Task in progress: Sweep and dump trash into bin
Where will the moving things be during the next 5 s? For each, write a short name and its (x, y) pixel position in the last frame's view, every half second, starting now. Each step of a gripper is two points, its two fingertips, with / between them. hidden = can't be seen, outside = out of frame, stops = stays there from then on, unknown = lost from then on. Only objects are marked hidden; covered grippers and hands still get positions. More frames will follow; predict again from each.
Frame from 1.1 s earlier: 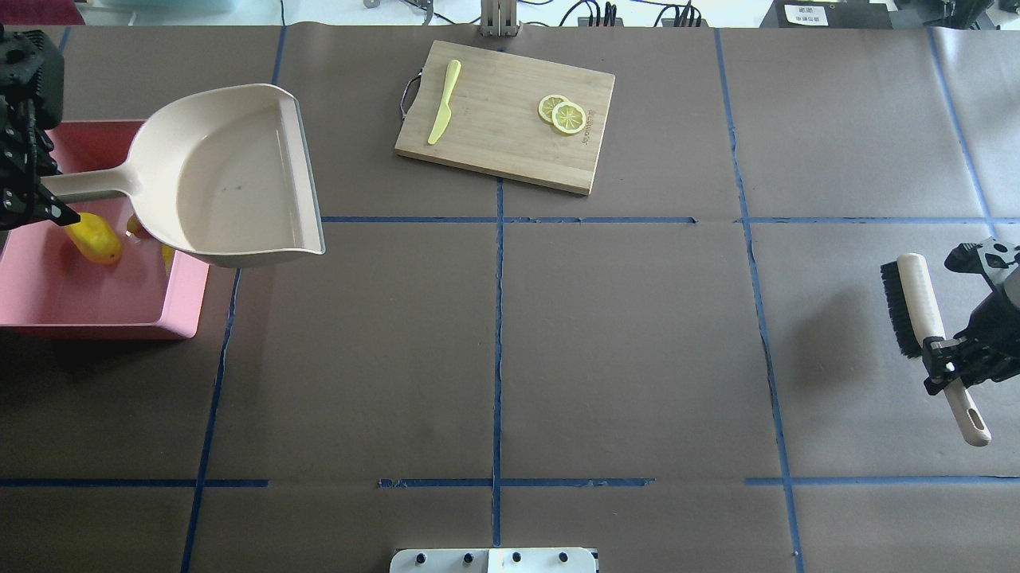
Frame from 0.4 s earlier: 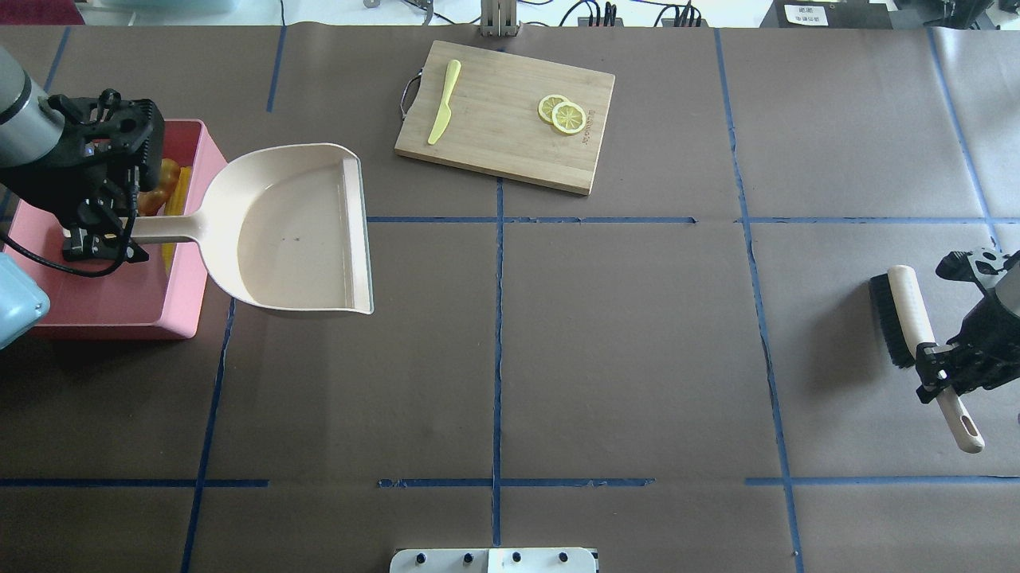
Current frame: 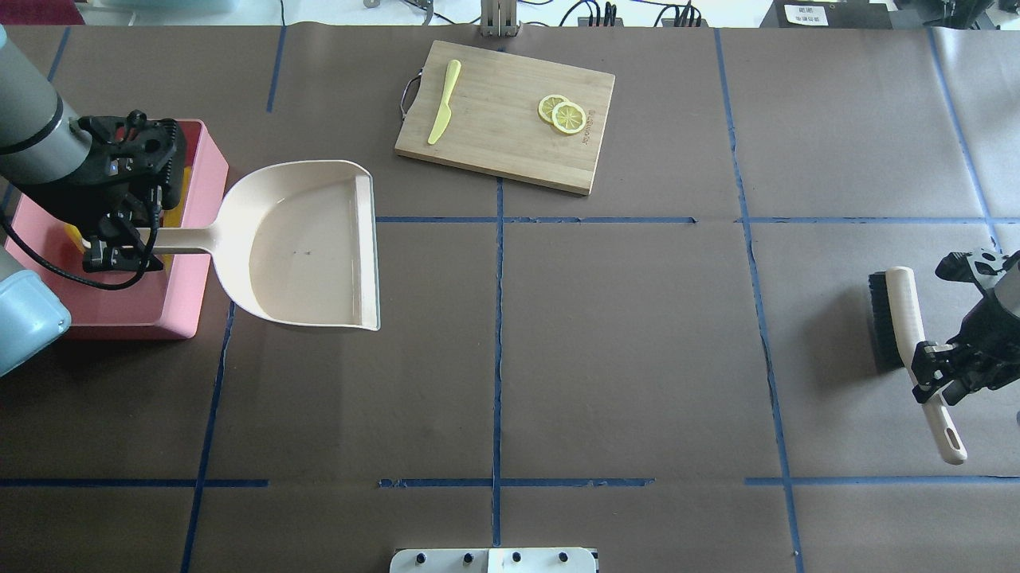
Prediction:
beige dustpan: (282, 244) (309, 278) (340, 284) (371, 287) (392, 293) (396, 305) (398, 313) stops
robot's left gripper: (162, 248)/(159, 271) (196, 267)/(192, 290) (227, 282)/(222, 303) (286, 288)/(283, 308) (296, 280)/(294, 300) (302, 291)/(300, 312) (310, 302)/(306, 324) (293, 257)/(286, 316) (285, 238)/(287, 301) (211, 180)/(243, 238) (27, 100)/(88, 147)
robot's right gripper: (912, 400)/(940, 402) (900, 394)/(954, 398) (908, 371)/(970, 376) (932, 327)/(996, 336) (932, 318)/(996, 327) (933, 316)/(997, 326) (933, 316)/(998, 326) (932, 315)/(997, 325) (940, 301)/(1005, 313) (949, 260)/(1015, 270) (939, 219)/(1006, 227)

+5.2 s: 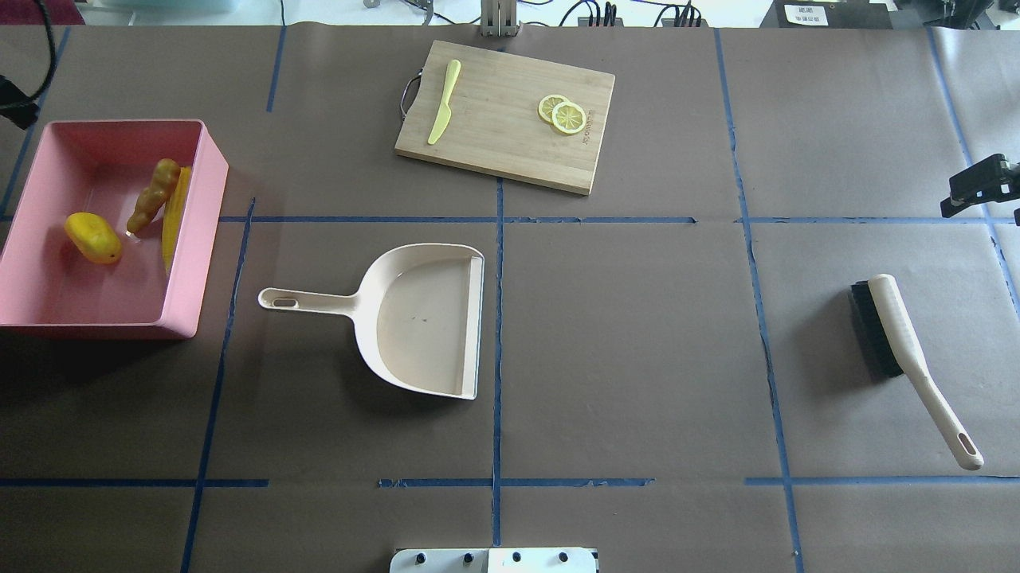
robot's left gripper: outside/(26, 125) outside outside outside outside outside outside outside stops
robot's right gripper: (939, 215)/(1006, 223) (962, 207)/outside (1009, 223)/outside outside outside outside outside outside stops

